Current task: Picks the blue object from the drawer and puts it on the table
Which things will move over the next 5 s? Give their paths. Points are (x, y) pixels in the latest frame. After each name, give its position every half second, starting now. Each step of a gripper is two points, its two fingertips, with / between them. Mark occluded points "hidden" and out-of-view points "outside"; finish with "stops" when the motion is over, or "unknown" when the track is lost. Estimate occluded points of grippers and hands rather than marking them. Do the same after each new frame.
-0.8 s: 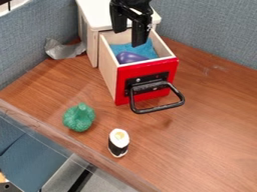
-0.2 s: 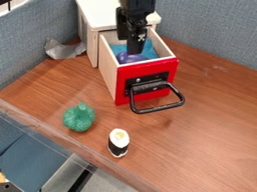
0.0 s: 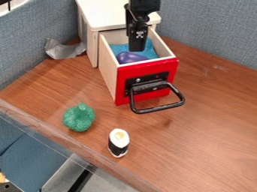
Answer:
blue-purple toy eggplant: (133, 61) (133, 61) (133, 61) (133, 62) (133, 62) (136, 49) (138, 23) (95, 18) (82, 39) (68, 60) (55, 81)
black robot gripper: (137, 50)/(133, 36) (130, 53)/(137, 40) (125, 59)/(139, 46) (124, 68)/(138, 56) (126, 71)/(137, 59) (130, 60)/(140, 46) (132, 37)/(139, 25) (94, 33)/(94, 21) (83, 52)/(80, 40) (72, 72)/(66, 59) (61, 91)/(51, 78)

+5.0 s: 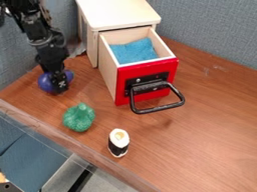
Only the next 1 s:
black robot gripper: (61, 91)/(51, 78) (61, 81)/(49, 69) (61, 71)/(47, 60)

